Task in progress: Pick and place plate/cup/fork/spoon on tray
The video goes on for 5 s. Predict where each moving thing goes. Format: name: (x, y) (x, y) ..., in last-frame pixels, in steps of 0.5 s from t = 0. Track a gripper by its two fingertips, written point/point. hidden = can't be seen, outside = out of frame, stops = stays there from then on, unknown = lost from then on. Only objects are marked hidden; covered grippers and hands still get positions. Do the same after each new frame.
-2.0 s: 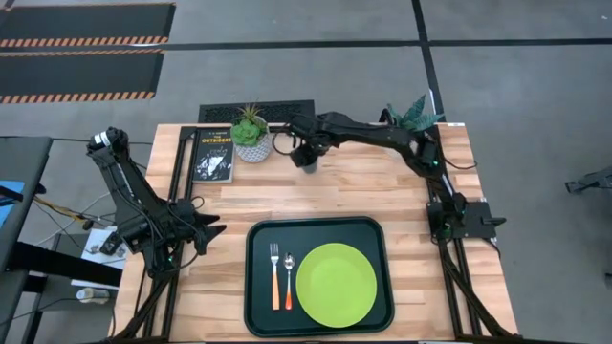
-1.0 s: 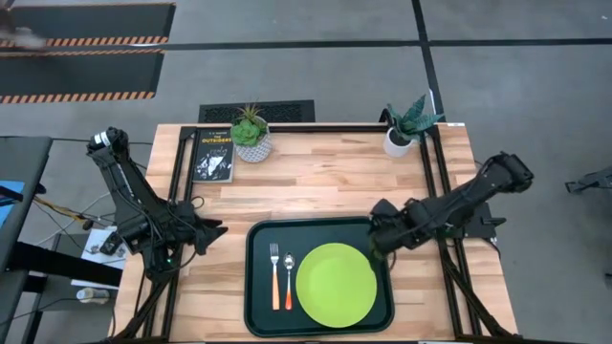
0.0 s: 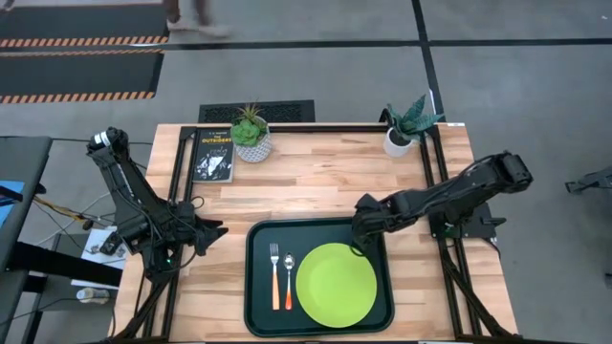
dark teal cup: (364, 230) (370, 226) (376, 222) (372, 226) (367, 230) stops
robot's left gripper: (223, 223)/(228, 229) (223, 223)/(228, 229) (223, 222)/(228, 229) (223, 219)/(228, 225) (224, 218)/(228, 225) (223, 218)/(228, 225) (224, 219)/(228, 225) (224, 219)/(228, 225) (223, 220)/(228, 226) (221, 228)/(227, 235) (203, 211)/(194, 226)
robot's right gripper: (366, 225)/(366, 225) (364, 223)/(364, 223) (377, 213)/(378, 213) (374, 217)/(374, 217) (369, 223)/(369, 223) (367, 223)/(369, 222) (368, 224)/(370, 222) (366, 226)/(372, 221) (365, 218)/(373, 209) (395, 180)/(400, 170) (418, 174)/(415, 167)

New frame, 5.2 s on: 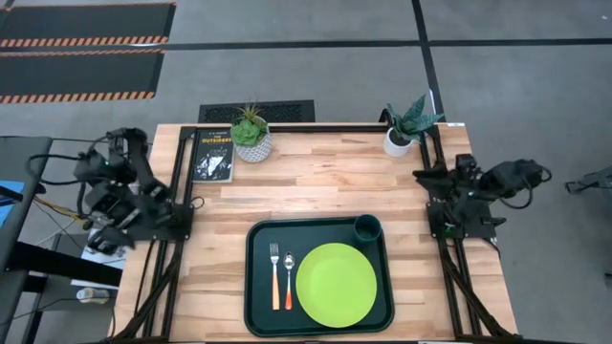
robot's left gripper: (157, 230)/(139, 248) (205, 241)/(193, 257) (217, 244)/(208, 259) stops
robot's right gripper: (416, 178)/(412, 171) (388, 198)/(386, 192) (384, 200)/(385, 190) stops

